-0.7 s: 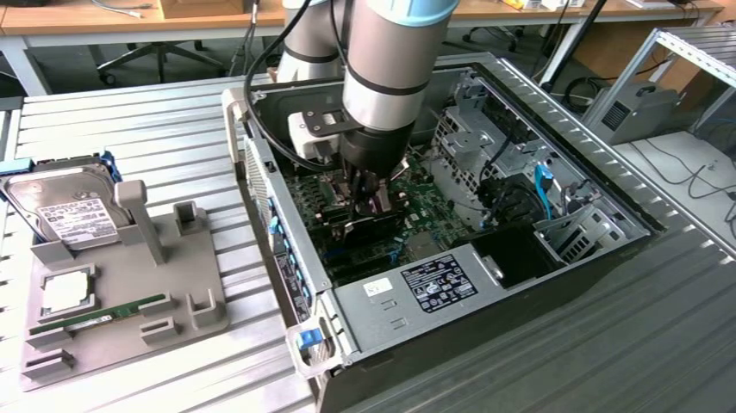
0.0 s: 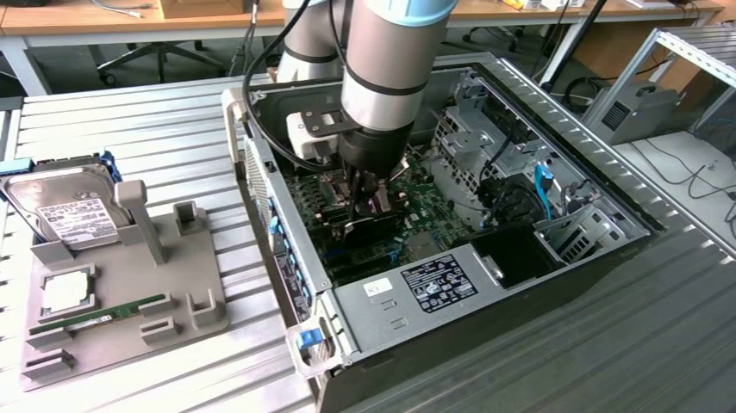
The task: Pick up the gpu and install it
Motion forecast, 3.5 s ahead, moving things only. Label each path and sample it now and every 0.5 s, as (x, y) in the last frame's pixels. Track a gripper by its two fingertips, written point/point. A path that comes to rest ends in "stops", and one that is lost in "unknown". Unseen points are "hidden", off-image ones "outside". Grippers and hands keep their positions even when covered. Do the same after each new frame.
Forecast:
gripper: (355, 213)/(355, 213) (355, 213)/(355, 213) (355, 210)/(356, 210) (356, 206)/(356, 207) (358, 201)/(358, 201) (359, 195)/(359, 195) stops

